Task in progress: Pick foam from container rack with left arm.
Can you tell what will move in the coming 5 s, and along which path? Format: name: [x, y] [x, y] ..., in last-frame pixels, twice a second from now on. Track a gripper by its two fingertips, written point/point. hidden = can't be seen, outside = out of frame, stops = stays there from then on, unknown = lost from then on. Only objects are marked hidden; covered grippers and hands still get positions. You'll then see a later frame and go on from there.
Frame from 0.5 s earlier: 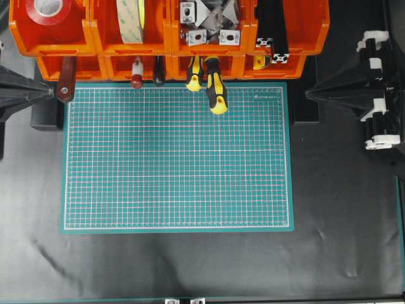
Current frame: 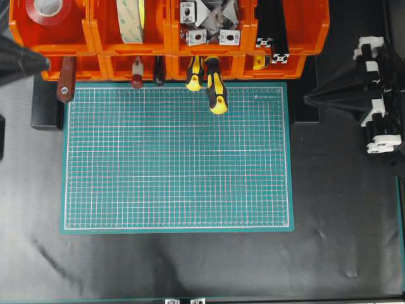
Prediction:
roll of foam tape: [130, 14] [130, 14] [130, 14] [130, 14] [130, 14] [133, 12] [141, 8] [155, 29] [173, 99] [174, 155] [166, 157]
robot's left gripper: [48, 55]/[47, 60] [94, 3]/[95, 3] outside outside outside outside outside outside [164, 154]/[160, 172] [165, 178]/[166, 196] [166, 181]/[167, 198]
robot's right gripper: [308, 89]/[307, 81] [309, 89]/[308, 81] [310, 89]/[309, 81] [310, 89]/[309, 81] [310, 89]/[309, 81] [310, 89]/[309, 81] [310, 89]/[309, 81] [310, 89]/[309, 81] [312, 88]/[311, 80] [317, 85]/[315, 77] [317, 85]/[316, 77]

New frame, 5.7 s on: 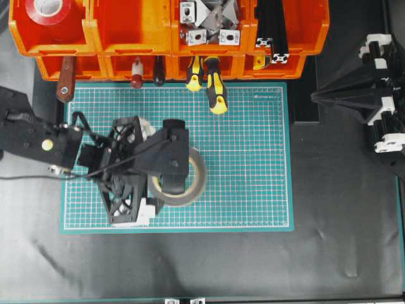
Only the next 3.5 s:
robot's left gripper: [166, 160]/[165, 209] [161, 152]/[161, 201] [123, 148]/[113, 200] [75, 109]/[61, 163] [31, 86]/[15, 141] [30, 86]/[15, 140] [33, 89]/[19, 142] [35, 89]/[20, 142]
robot's right gripper: [317, 85]/[316, 77] [317, 85]/[316, 77] [318, 85]/[316, 77] [320, 84]/[319, 76] [325, 94]/[323, 86] stops

